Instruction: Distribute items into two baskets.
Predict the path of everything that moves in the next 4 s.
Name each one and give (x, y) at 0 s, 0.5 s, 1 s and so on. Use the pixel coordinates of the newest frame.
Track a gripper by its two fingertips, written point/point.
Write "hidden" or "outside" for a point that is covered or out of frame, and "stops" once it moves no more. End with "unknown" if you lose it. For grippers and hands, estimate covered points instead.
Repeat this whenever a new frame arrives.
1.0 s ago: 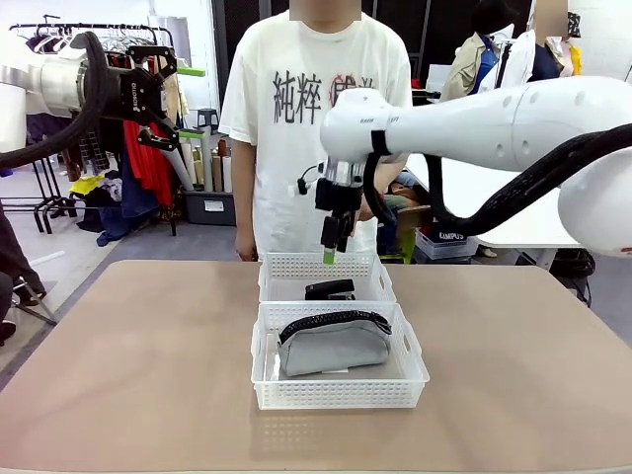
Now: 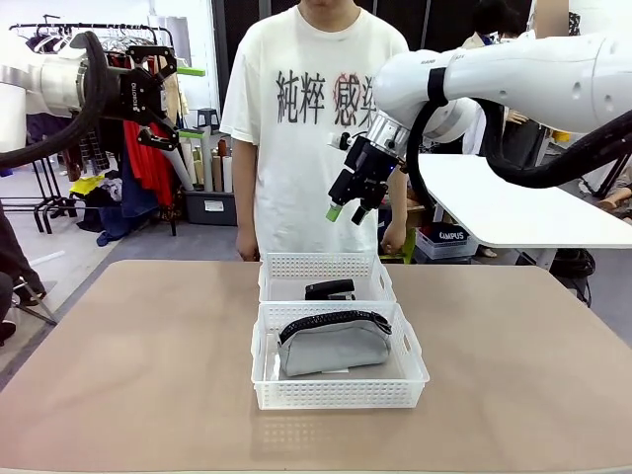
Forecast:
robot's right gripper: (355, 222)/(330, 218) (348, 216)/(323, 206) (352, 168)/(327, 137) (388, 143)/(370, 103) (434, 139)/(421, 94) (458, 122)/(456, 74) (469, 118)/(472, 68) stops

